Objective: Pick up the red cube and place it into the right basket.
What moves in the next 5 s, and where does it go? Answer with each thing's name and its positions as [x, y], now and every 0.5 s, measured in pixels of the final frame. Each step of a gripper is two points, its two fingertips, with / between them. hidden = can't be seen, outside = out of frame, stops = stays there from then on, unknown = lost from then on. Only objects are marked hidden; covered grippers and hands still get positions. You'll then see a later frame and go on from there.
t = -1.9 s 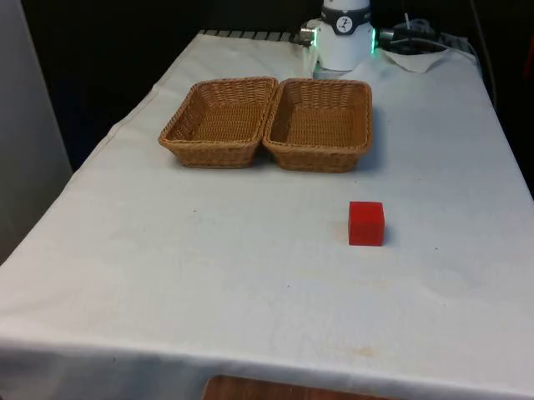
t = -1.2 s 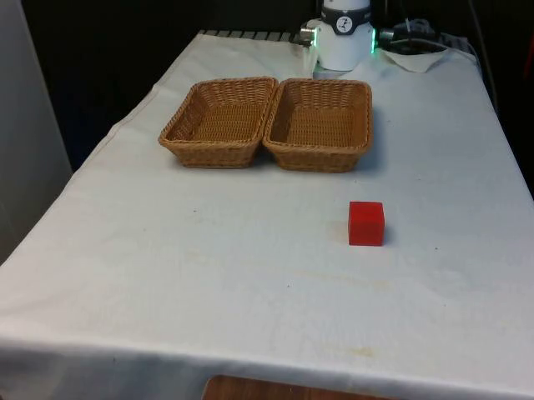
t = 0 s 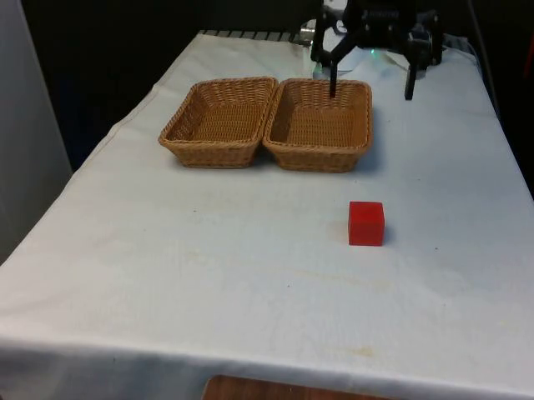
red cube: [366, 223] [366, 223] [366, 223] [366, 223] [366, 223] [367, 222] [371, 215] [375, 207] [379, 194] [383, 155] [383, 115]
black two-finger gripper: [332, 97]/[408, 99] [345, 136]/[418, 138] [355, 170]/[424, 172] [352, 188]/[419, 188] [349, 206]/[414, 204] [347, 221]/[409, 217] [351, 219]/[405, 216] [355, 218]/[401, 215] [359, 210]/[398, 206] [362, 172]/[402, 167] [363, 133]/[402, 127]

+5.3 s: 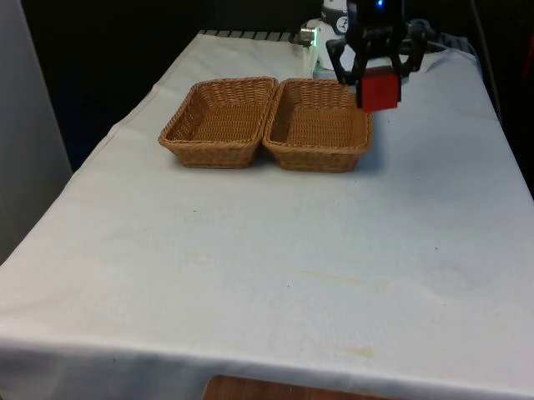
red cube: [380, 90] [371, 61] [361, 42] [340, 36] [317, 38] [294, 45] [273, 53] [254, 60] [238, 66] [228, 74] [224, 85]
black two-finger gripper: [360, 107]/[399, 101] [352, 79]/[390, 72] [343, 59]/[380, 52] [325, 52]/[360, 45] [302, 54]/[335, 45] [281, 60]/[313, 51] [261, 68]/[291, 60] [243, 74]/[272, 67] [226, 78]/[256, 74] [215, 85]/[245, 84] [211, 96]/[241, 96]

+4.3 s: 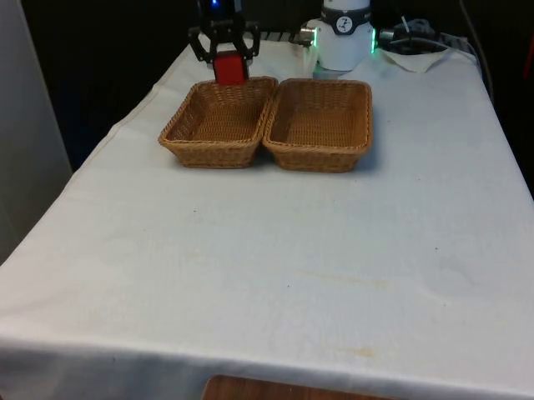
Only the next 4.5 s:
red cube: [229, 69] [226, 81] [222, 92] [220, 97] [220, 97] [224, 106] [227, 112] stops
black two-finger gripper: [217, 81]/[247, 79] [213, 92]/[242, 91] [209, 102]/[238, 103] [207, 107]/[236, 108] [206, 107]/[236, 108] [202, 103]/[241, 106] [207, 99]/[252, 101] [216, 96]/[264, 96] [225, 96]/[276, 96] [240, 93]/[292, 93]

